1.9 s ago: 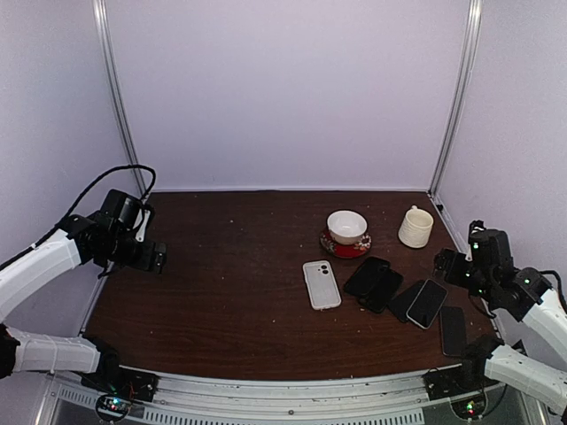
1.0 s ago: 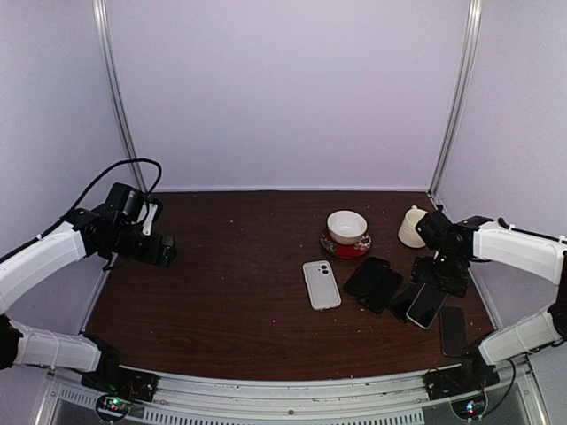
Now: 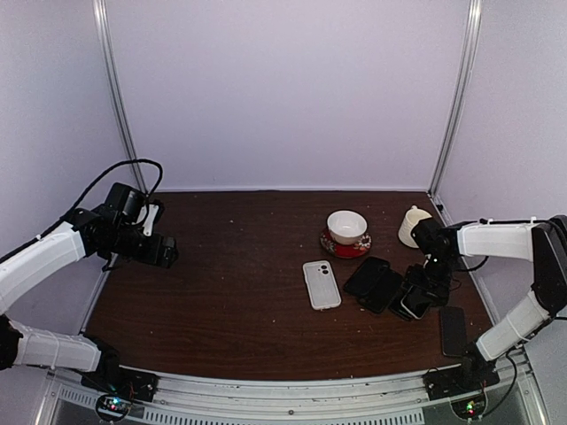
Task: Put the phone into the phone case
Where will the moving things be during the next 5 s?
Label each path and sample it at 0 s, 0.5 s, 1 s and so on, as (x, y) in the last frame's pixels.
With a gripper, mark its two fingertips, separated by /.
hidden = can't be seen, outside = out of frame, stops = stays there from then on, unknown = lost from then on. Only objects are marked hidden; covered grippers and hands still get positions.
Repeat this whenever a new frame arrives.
silver-edged phone: (423, 297) (425, 297) (427, 298) (427, 298) (425, 296) (423, 289) (414, 271) (406, 253) (406, 256) (400, 256) (391, 255)
white phone case: (322, 284) (322, 284) (322, 284) (322, 284) (322, 284) (322, 284) (322, 284) (322, 284) (322, 284) (322, 306) (322, 309)
robot's left gripper: (146, 250)/(177, 256) (146, 250)/(177, 256) (146, 250)/(177, 256) (146, 250)/(177, 256) (145, 249)/(177, 255) (194, 251)/(219, 267) (261, 261)/(278, 283) (326, 307)/(323, 335) (323, 304)/(322, 319) (310, 330)/(310, 330) (313, 338)/(314, 340)
robot's right gripper: (405, 294)/(430, 304) (404, 301)/(431, 307) (416, 286)/(447, 296) (411, 288)/(439, 298) (413, 287)/(435, 294) (417, 279)/(439, 286) (400, 259)/(423, 260) (392, 240)/(414, 242) (393, 246)/(415, 249) (388, 246)/(412, 248) (377, 242)/(404, 245)

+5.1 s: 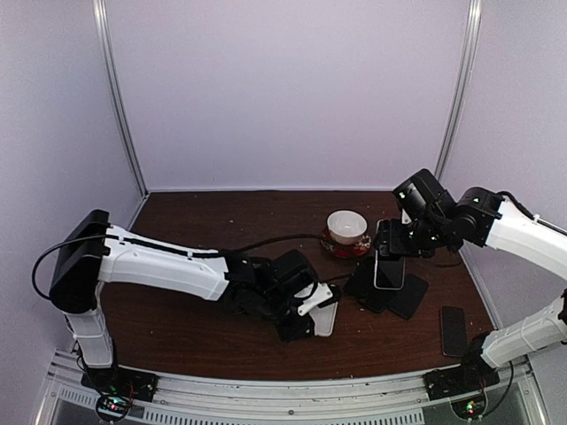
silver-edged phone: (390, 255) (385, 265) (377, 271) (322, 290) (320, 297) (326, 304) (328, 308) (330, 313) stops
white phone case: (322, 309) (321, 309) (327, 311) (327, 311) (327, 311) (327, 311) (328, 313) (330, 316) stops
robot's left gripper: (307, 325)/(311, 334) (294, 318)/(298, 324) (301, 324)/(305, 330) (223, 252)/(253, 270) (220, 253)/(250, 271) (219, 252)/(249, 271) (219, 253)/(249, 272) (218, 254)/(249, 272) (218, 254)/(248, 273) (261, 281)/(274, 293) (304, 307)/(313, 315)
robot's right gripper: (376, 243)/(403, 245) (371, 253)/(398, 255) (361, 261)/(388, 261) (305, 281)/(334, 275) (306, 288)/(334, 284) (312, 292)/(340, 288) (312, 299)/(339, 294) (314, 303)/(341, 299) (314, 307)/(350, 302) (333, 320)/(357, 318) (339, 315)/(358, 317)

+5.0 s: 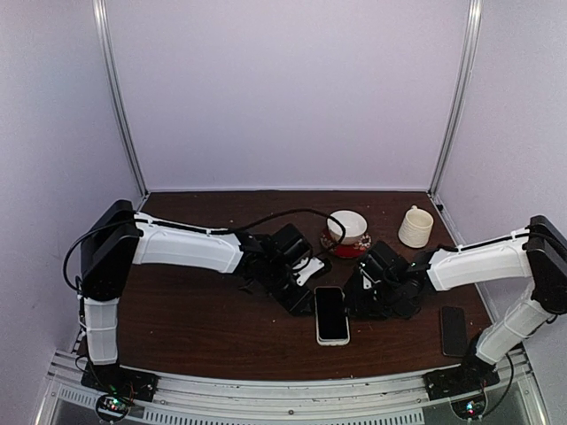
silver-edged phone: (331, 313) (331, 313) (332, 314) (332, 314) (332, 314) (332, 314) (332, 314) (329, 314) (322, 306) (290, 261) (289, 262)
white phone case: (332, 317) (332, 317) (332, 317) (332, 317) (332, 317) (332, 317) (332, 317) (329, 316) (322, 308) (289, 261) (288, 262)
robot's left gripper: (305, 306)/(313, 314) (311, 304)/(317, 307) (316, 306)/(320, 308) (311, 319)/(315, 321) (286, 277)/(291, 280) (267, 272)/(274, 277) (252, 259)/(266, 268) (252, 260)/(266, 270) (253, 261)/(274, 275) (262, 237)/(276, 248) (277, 249)/(279, 252)
robot's right gripper: (339, 314)/(357, 316) (336, 308)/(345, 310) (334, 309)/(345, 310) (338, 317)/(352, 315) (343, 333)/(355, 331) (329, 320)/(366, 311) (315, 324)/(352, 318) (314, 325)/(343, 323) (307, 318)/(335, 311) (276, 277)/(307, 261) (275, 280)/(305, 261)

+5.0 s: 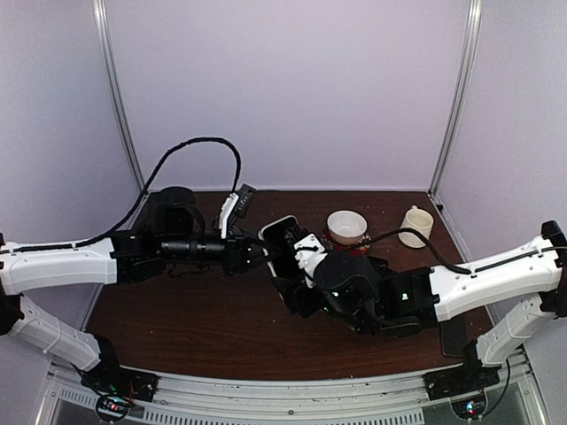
silver-edged phone: (289, 259) (287, 293) (282, 312) (281, 314) (279, 318) (277, 322) stops
white phone case: (288, 259) (286, 293) (282, 312) (281, 314) (279, 317) (277, 321) stops
robot's left gripper: (276, 248)/(279, 251) (278, 302)/(280, 306) (277, 306)/(279, 310) (278, 305)/(280, 313) (283, 306)/(285, 312) (279, 312)/(280, 317) (278, 317)/(278, 322) (278, 318)/(278, 323) (266, 315)/(267, 320) stops
robot's right gripper: (274, 279)/(304, 260) (295, 306)/(326, 277) (276, 276)/(304, 264) (269, 280)/(297, 269) (270, 281)/(299, 270) (301, 301)/(321, 272) (291, 328)/(296, 296) (287, 316)/(287, 311) (290, 316)/(290, 313) (295, 332)/(298, 308) (288, 327)/(290, 316)

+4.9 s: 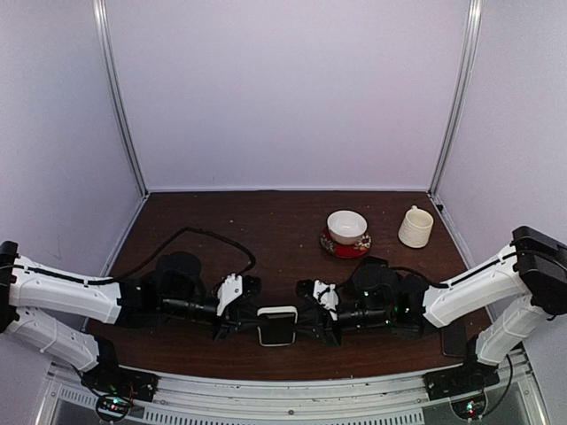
silver-edged phone: (277, 327) (276, 320) (270, 295) (252, 304) (257, 305) stops
white phone case: (277, 326) (276, 319) (270, 295) (252, 304) (257, 306) stops
black phone case: (366, 276) hidden (366, 276) (366, 276) (366, 276) (366, 276) (366, 276) (366, 276) (365, 278) (354, 290) (324, 316)
robot's left gripper: (266, 317)/(267, 321) (262, 287)/(268, 307) (202, 239)/(230, 251) (194, 247)/(223, 260) (205, 294)/(227, 308) (209, 301)/(230, 315) (211, 299)/(231, 313) (211, 299)/(232, 313) (211, 299)/(231, 313) (216, 281)/(237, 296) (220, 272)/(239, 289)
robot's right gripper: (289, 327)/(292, 316) (286, 319)/(287, 317) (277, 291)/(279, 291) (259, 298)/(260, 298) (269, 298)/(279, 298) (272, 317)/(284, 314) (328, 260)/(349, 259) (367, 268)/(387, 269) (374, 272)/(380, 273) (377, 264)/(377, 264) (335, 301)/(335, 301)

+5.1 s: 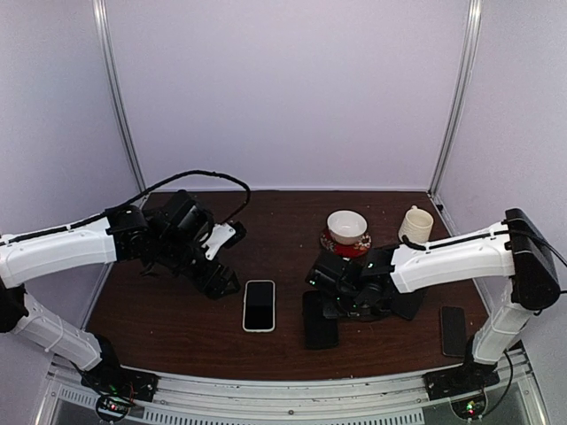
black phone case: (381, 292) (381, 292) (381, 292) (378, 290) (371, 286) (366, 285) stops
black phone: (408, 297) (408, 297) (408, 297) (408, 295) (403, 294) (400, 293) (401, 301) (401, 301) (401, 300) (361, 286) (318, 270)
robot's left gripper: (220, 272)/(239, 290) (220, 269)/(239, 288) (218, 269)/(237, 287) (216, 268)/(235, 285) (216, 267)/(234, 284) (215, 266)/(234, 282) (215, 265)/(233, 282) (215, 266)/(234, 282) (215, 266)/(234, 282) (215, 266)/(233, 282) (233, 261)/(252, 272)
robot's right gripper: (335, 306)/(335, 306) (334, 316)/(352, 317) (409, 286)/(435, 294) (397, 290)/(426, 299) (387, 286)/(418, 294) (382, 290)/(414, 295) (385, 318)/(417, 318) (385, 313)/(419, 316) (382, 305)/(415, 309) (387, 304)/(411, 306) (339, 283)/(360, 270)

